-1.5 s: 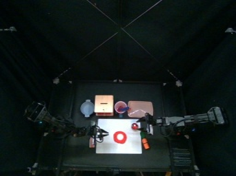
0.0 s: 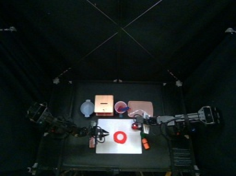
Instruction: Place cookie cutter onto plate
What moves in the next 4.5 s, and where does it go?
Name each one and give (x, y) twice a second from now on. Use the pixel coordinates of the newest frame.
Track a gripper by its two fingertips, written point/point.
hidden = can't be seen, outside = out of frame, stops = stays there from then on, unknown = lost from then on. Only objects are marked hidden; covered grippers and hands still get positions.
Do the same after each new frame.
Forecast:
red round cookie cutter: (135, 127) (135, 127) (137, 124) (141, 117) (145, 110) (147, 107) (147, 108) (147, 110) stops
robot's right gripper: (136, 129)/(136, 121) (135, 128)/(135, 120) (134, 128)/(134, 121) (135, 125)/(135, 123) (143, 111)/(143, 109) (147, 106)/(148, 104) (146, 107)/(147, 105) (147, 108)/(148, 106) (145, 109)/(149, 103) (144, 117)/(146, 109)

